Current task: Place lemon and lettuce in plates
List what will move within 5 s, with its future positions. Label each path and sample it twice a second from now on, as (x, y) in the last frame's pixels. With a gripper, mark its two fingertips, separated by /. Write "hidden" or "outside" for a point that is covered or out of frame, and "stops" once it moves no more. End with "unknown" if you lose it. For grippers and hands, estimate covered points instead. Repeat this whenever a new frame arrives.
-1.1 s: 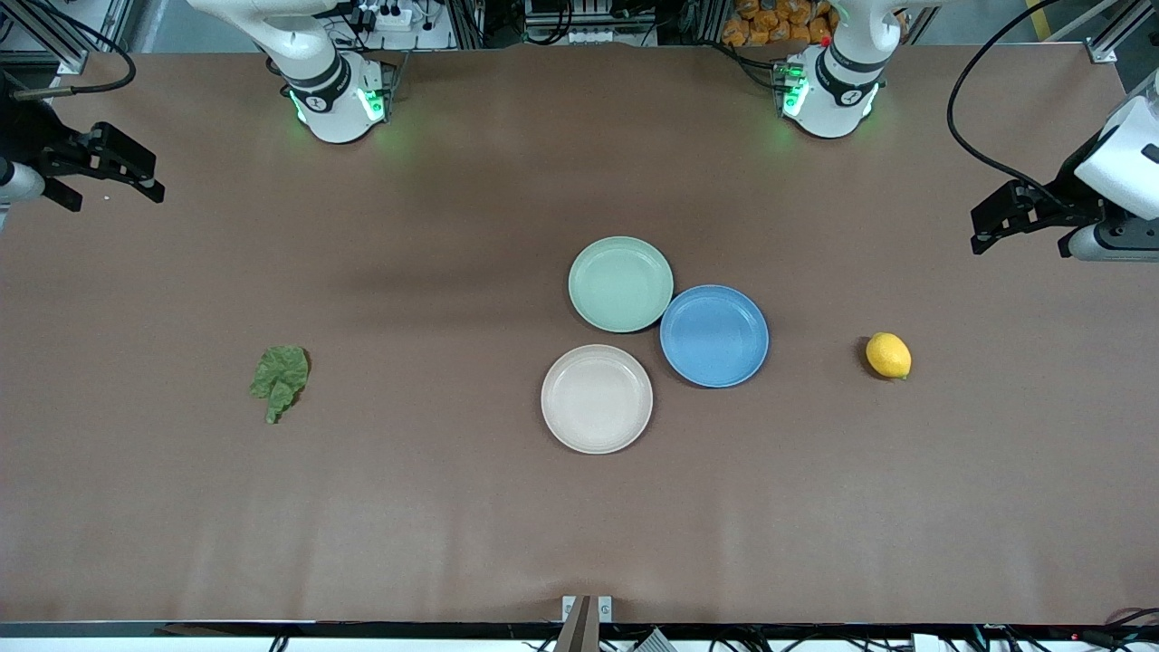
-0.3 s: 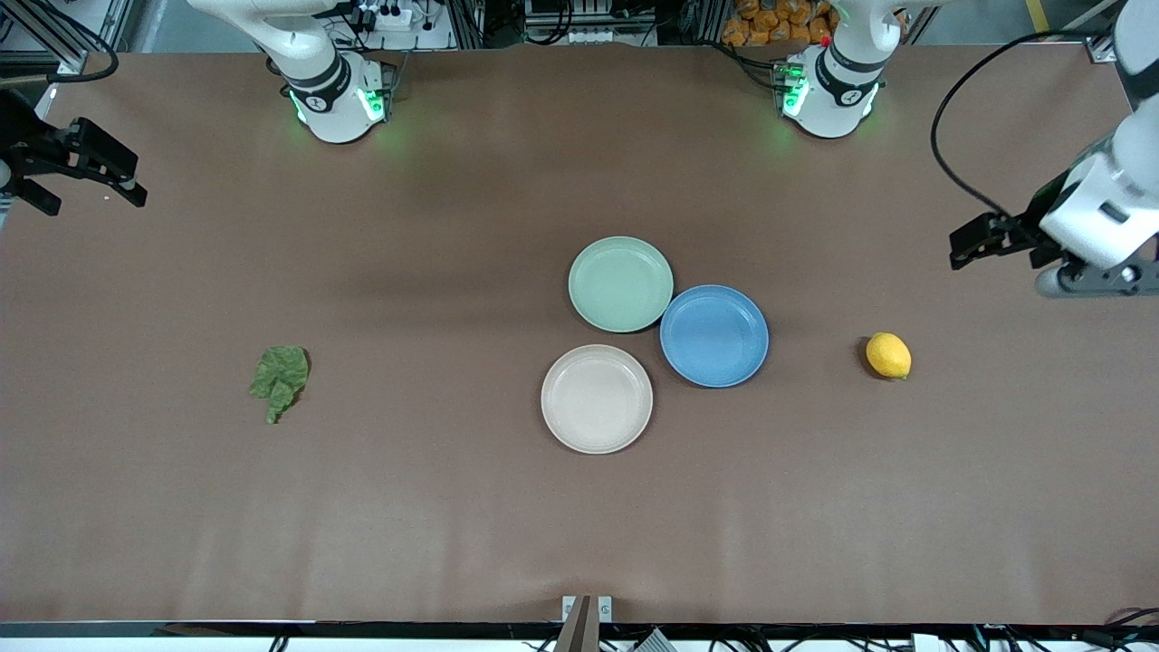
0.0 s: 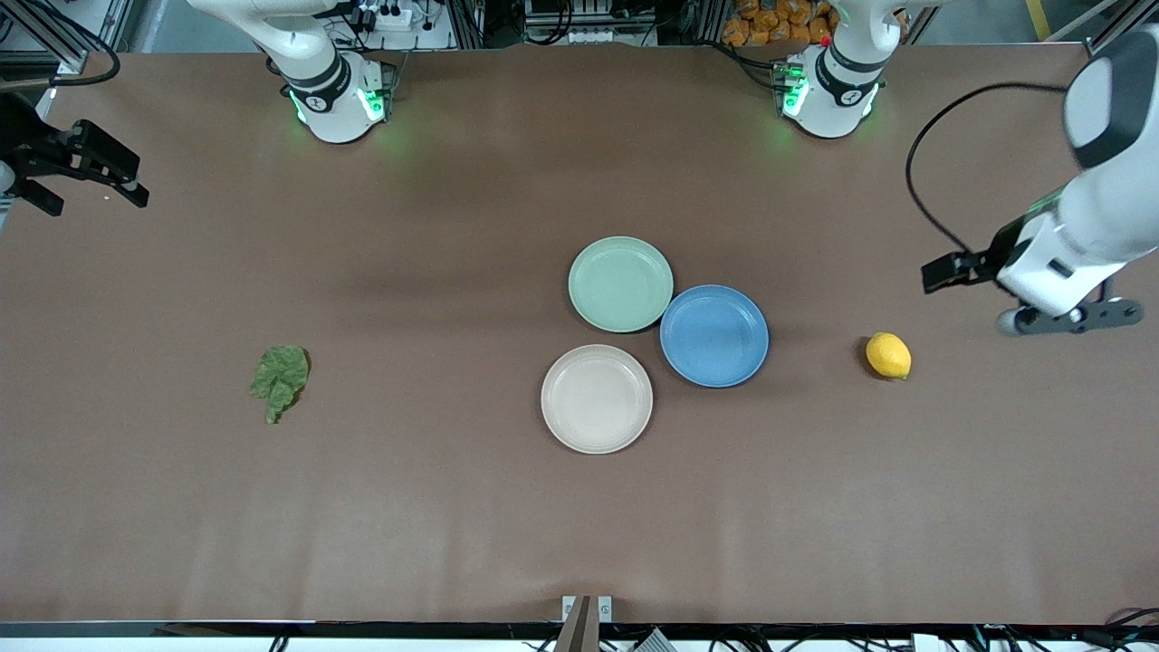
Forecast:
yellow lemon: (887, 355) (887, 355) (887, 355) (887, 355) (887, 355) (889, 359) (898, 397) (846, 416) (785, 425) (703, 426) (669, 422)
green lettuce leaf: (279, 380) (279, 380) (279, 380) (279, 380) (279, 380) (279, 380) (279, 380) (287, 383) (344, 361) (501, 307) (614, 268)
robot's left gripper: (929, 287)/(995, 281) (897, 318)/(953, 311) (887, 344)/(939, 335) (872, 357)/(920, 348) (864, 356)/(910, 348) (871, 361)/(905, 355) (883, 400)/(917, 390) (827, 426)/(858, 409) (769, 436)/(795, 413) (684, 438)/(708, 414) (651, 433)/(675, 411)
robot's right gripper: (65, 210)/(144, 201) (98, 243)/(169, 237) (193, 327)/(249, 323) (233, 369)/(283, 367) (258, 390)/(300, 388) (260, 395)/(288, 392) (276, 399)/(288, 398) (286, 399)/(287, 399) (334, 383)/(336, 384) (493, 328)/(494, 329) (603, 284)/(605, 284)

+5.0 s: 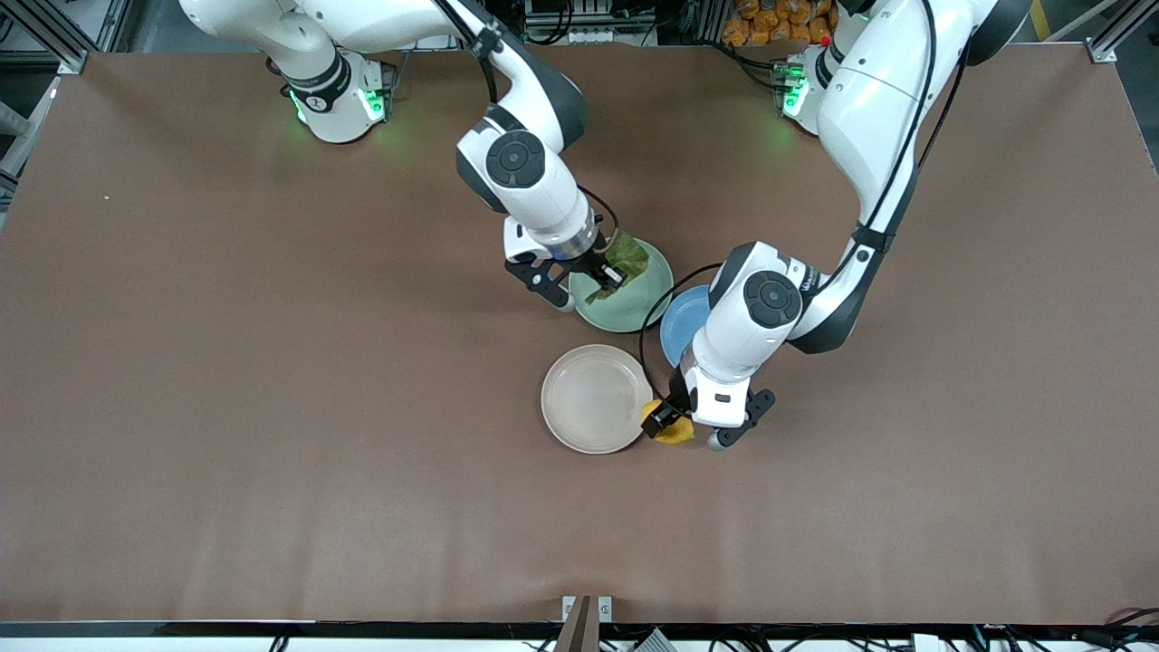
yellow lemon: (668, 422) (656, 427) (622, 407) (598, 393) stops
robot's left gripper: (651, 434)/(675, 412) (637, 435)/(663, 417) (597, 406)/(627, 395) (585, 396)/(627, 380) (650, 410)/(693, 388) (772, 430)/(809, 398) (829, 395)/(864, 360) (815, 349)/(850, 318) (832, 340)/(879, 317) (879, 307)/(943, 297) (948, 267)/(1023, 261)
robot's right gripper: (605, 284)/(606, 284) (599, 270)/(624, 286) (496, 242)/(547, 262) (320, 228)/(384, 234) (176, 235)/(246, 232) (56, 240)/(134, 233) (27, 238)/(112, 232) (28, 224)/(112, 216) (38, 212)/(121, 204) (49, 212)/(130, 203) (81, 209)/(156, 198)

